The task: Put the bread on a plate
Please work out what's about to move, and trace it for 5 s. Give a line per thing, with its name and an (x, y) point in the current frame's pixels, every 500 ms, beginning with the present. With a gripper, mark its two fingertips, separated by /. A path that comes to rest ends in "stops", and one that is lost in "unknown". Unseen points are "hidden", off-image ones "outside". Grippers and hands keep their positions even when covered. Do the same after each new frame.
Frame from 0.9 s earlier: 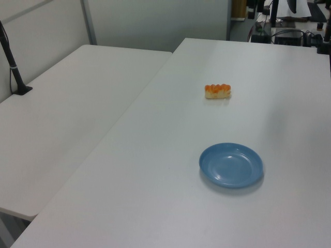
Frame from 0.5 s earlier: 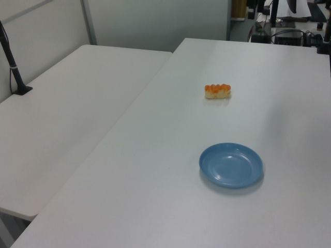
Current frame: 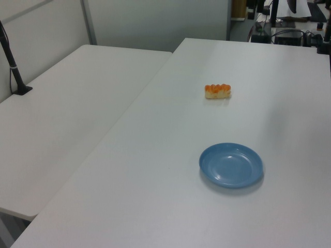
bread loaf with orange top: (218, 91) (218, 91) (218, 91) (218, 91) (218, 91) (218, 91) (217, 91) (216, 91) (216, 91) (217, 81) (220, 76)
gripper: (259, 13)/(251, 20) (255, 21)/(247, 28) (235, 40)/(229, 49) (232, 56)/(229, 65) (226, 76)/(224, 87) (226, 78)/(224, 88) (226, 83)/(225, 93) (224, 87)/(222, 93) (223, 89)/(222, 92) (224, 79)/(223, 82) (230, 68)/(229, 71)

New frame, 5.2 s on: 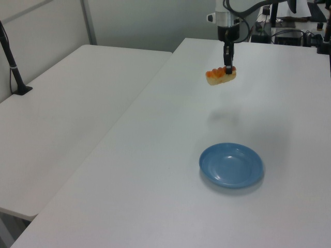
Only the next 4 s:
bread loaf with orange top: (221, 75) (214, 95) (212, 123) (214, 150) (215, 155) (225, 159) stops
gripper: (229, 72)/(229, 74) (222, 90)/(221, 93) (221, 115)/(220, 118) (224, 145)/(224, 149) (225, 147)/(224, 155) (230, 145)/(227, 162) (228, 97)/(220, 111) (239, 62)/(230, 74) (253, 43)/(246, 54)

